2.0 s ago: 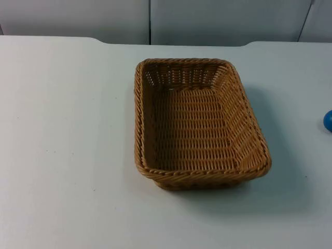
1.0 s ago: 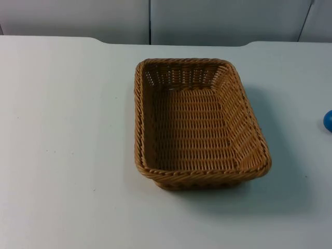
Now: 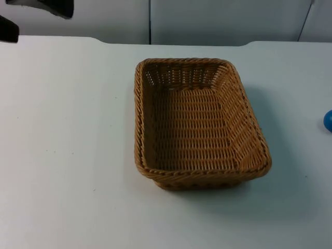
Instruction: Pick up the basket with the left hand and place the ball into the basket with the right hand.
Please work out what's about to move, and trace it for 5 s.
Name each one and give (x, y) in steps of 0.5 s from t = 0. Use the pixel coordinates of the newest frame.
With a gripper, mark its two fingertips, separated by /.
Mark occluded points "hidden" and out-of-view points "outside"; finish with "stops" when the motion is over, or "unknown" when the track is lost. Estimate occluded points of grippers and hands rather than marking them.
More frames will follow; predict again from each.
brown wicker basket: (199, 125) (199, 125) (199, 125) (198, 126) (192, 131) (182, 110) (146, 129) (137, 144) stops
left gripper: (17, 37)/(71, 15) (89, 77)/(138, 62) (126, 114)/(169, 102) (139, 129)/(164, 123) (145, 120)/(156, 122) (126, 100)/(139, 101) (80, 125)/(97, 123) (70, 140)/(87, 136) stops

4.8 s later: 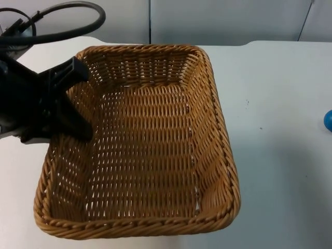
brown wicker basket: (138, 144) (138, 144) (138, 144) (138, 144) (137, 143) (137, 143) (138, 140) (187, 148) (237, 143) (242, 141) (241, 140)
left gripper: (72, 141)/(90, 136) (72, 140)/(90, 136) (72, 140)/(90, 136) (72, 140)/(90, 136) (71, 140)/(89, 135) (71, 140)/(89, 135) (72, 138)/(90, 134) (117, 146)/(133, 142) (167, 142)/(182, 138) (172, 141)/(187, 137) (171, 140)/(185, 136)
right gripper: outside (326, 104)/(331, 109) (311, 126)/(331, 131) (305, 129)/(331, 132) outside outside outside outside outside outside outside

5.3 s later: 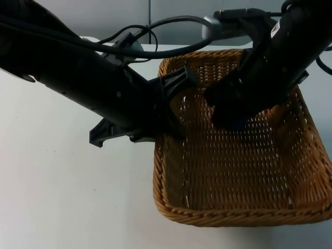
brown wicker basket: (240, 140) (236, 143) (235, 143) (235, 143) (234, 143) (234, 143) (234, 150) stops
blue ball: (233, 116) (232, 120) (233, 121) (233, 123) (230, 125) (228, 126) (229, 133) stops
left gripper: (170, 140)/(184, 136) (168, 141)/(182, 137) (167, 141)/(181, 137) (168, 141)/(182, 138) (170, 143)/(183, 139) (172, 144)/(184, 140) (166, 159)/(203, 140) (131, 123)/(177, 107) (74, 47)/(126, 38) outside outside
right gripper: (216, 125)/(237, 122) (214, 128)/(238, 126) (214, 101)/(248, 94) outside outside outside outside outside outside outside outside

